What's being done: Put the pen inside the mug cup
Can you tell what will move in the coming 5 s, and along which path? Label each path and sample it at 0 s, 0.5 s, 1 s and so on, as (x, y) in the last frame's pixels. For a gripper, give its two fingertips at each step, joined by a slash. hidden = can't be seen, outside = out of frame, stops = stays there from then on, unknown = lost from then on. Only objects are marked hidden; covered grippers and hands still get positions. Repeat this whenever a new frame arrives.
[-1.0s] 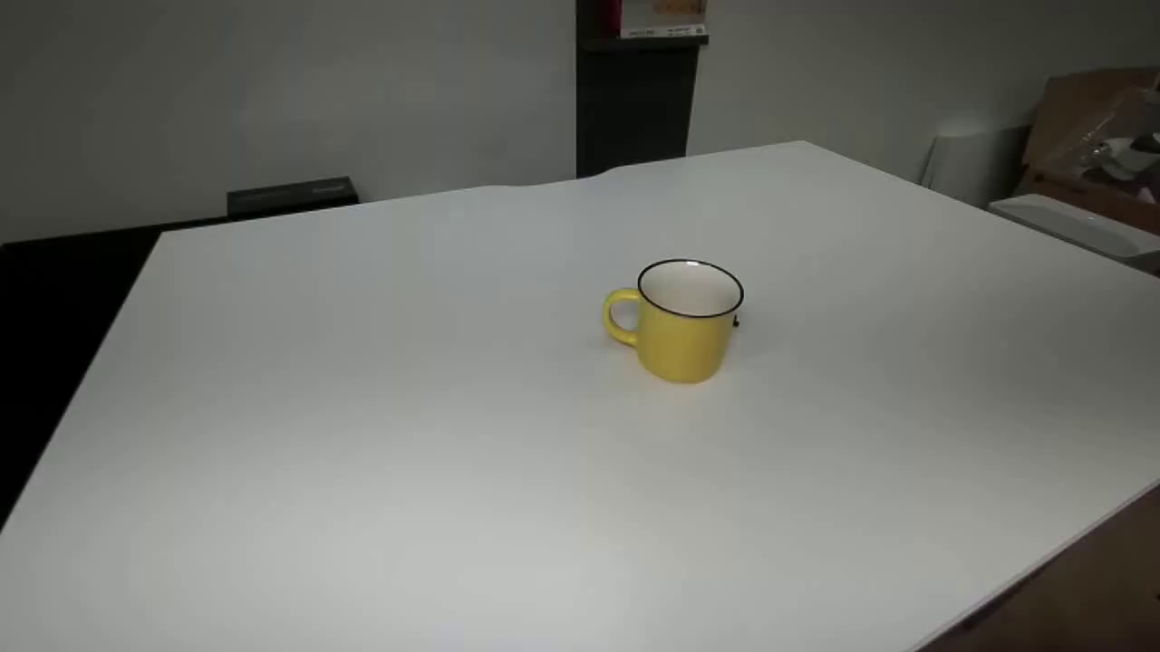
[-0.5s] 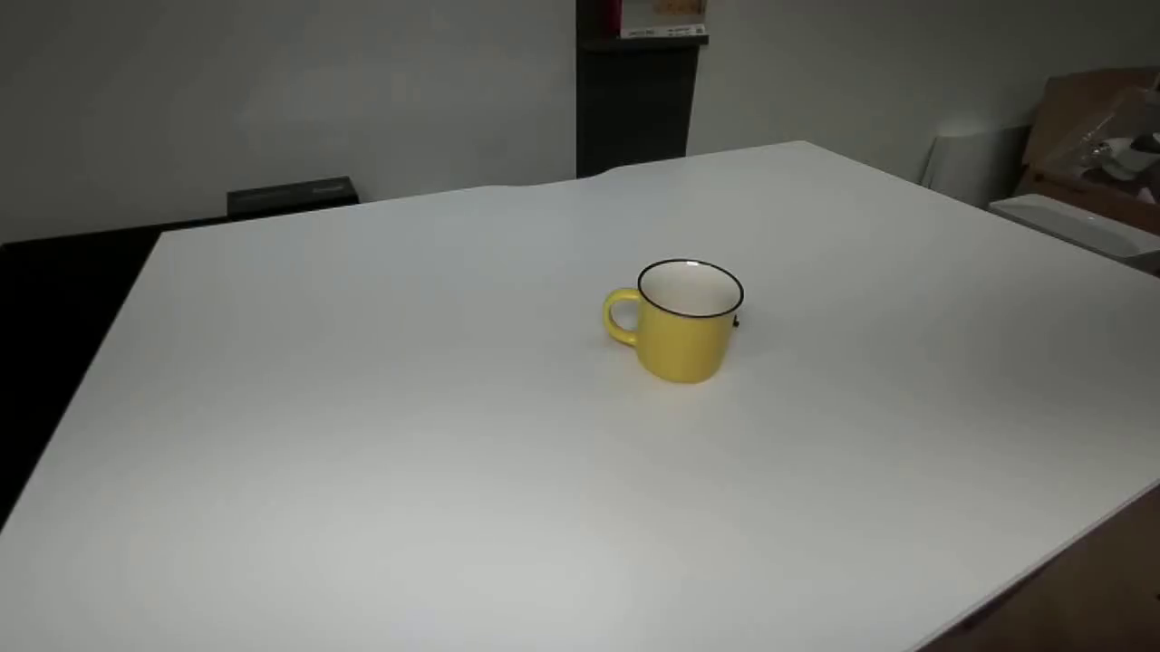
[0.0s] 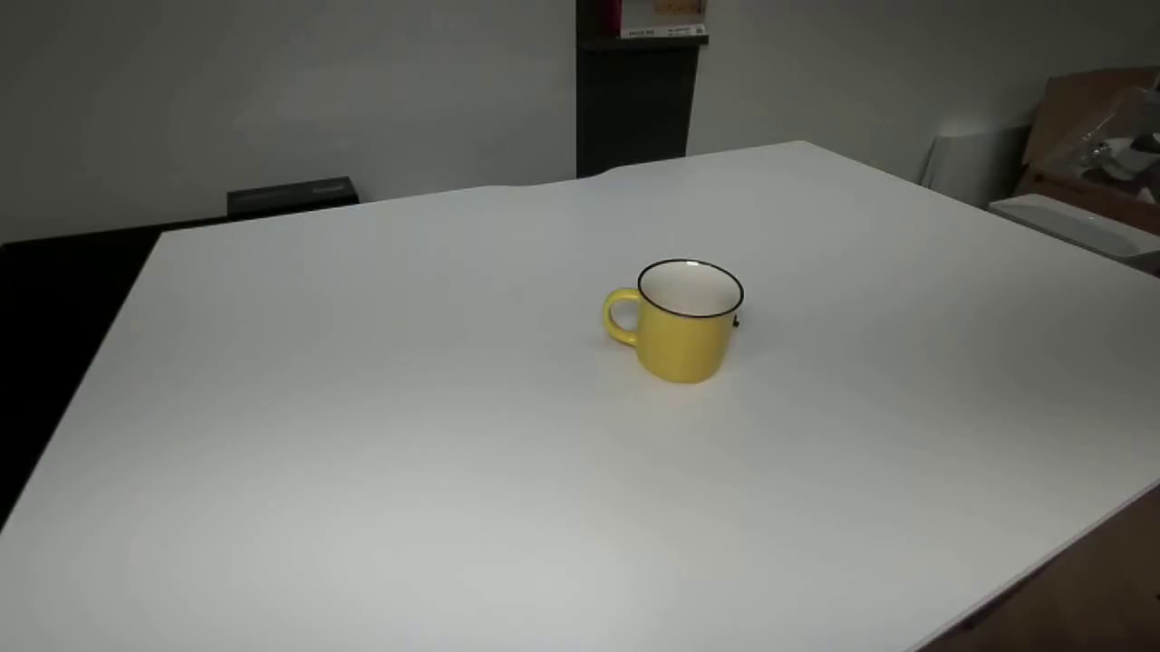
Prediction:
gripper: outside outside/(1154, 24) (1013, 80)/(962, 119) (891, 137)/(833, 164) (891, 137)/(833, 163) (799, 210)/(744, 235) (746, 229)/(696, 253) (730, 238)/(682, 260) (714, 251)/(667, 273) (713, 261)/(667, 283) (702, 278)/(670, 294)

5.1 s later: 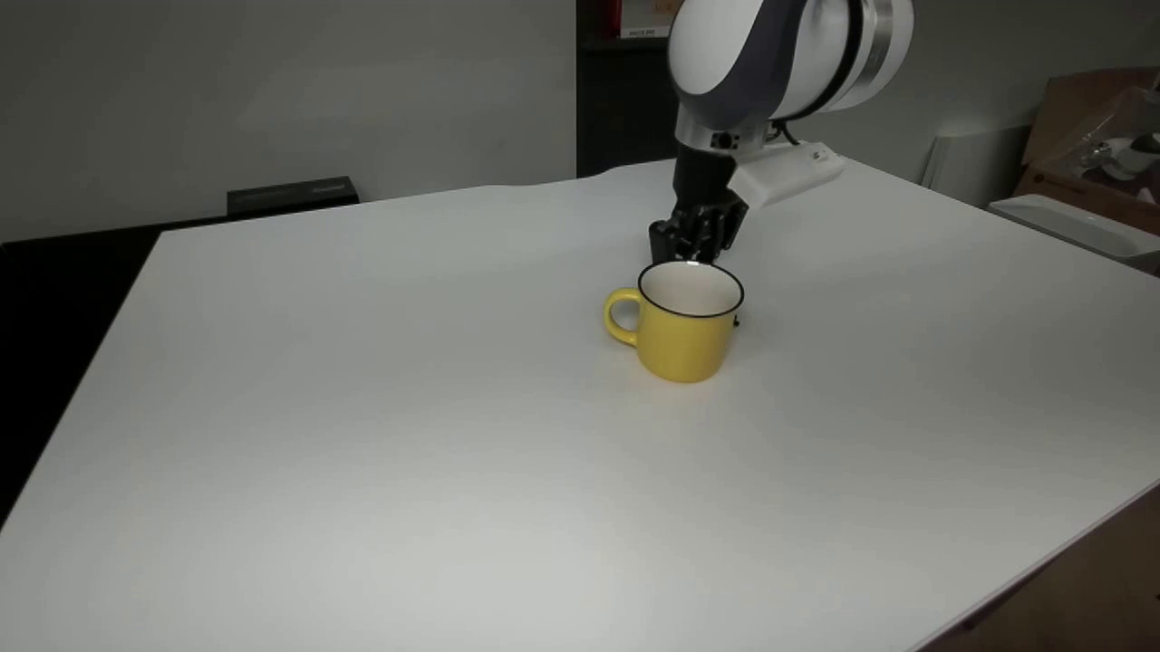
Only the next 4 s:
clear pen with black ends: (689, 306) (695, 300) (718, 261) (770, 188) (809, 164) (827, 209) (820, 239) (792, 254) (764, 268)
gripper: (698, 282)/(673, 294) (688, 285)/(681, 288) (701, 257)/(695, 260) (751, 179)/(744, 184) (768, 175)/(761, 180) (783, 229)/(775, 233) (795, 265)/(787, 269) (774, 277)/(766, 281) (737, 284)/(729, 287)

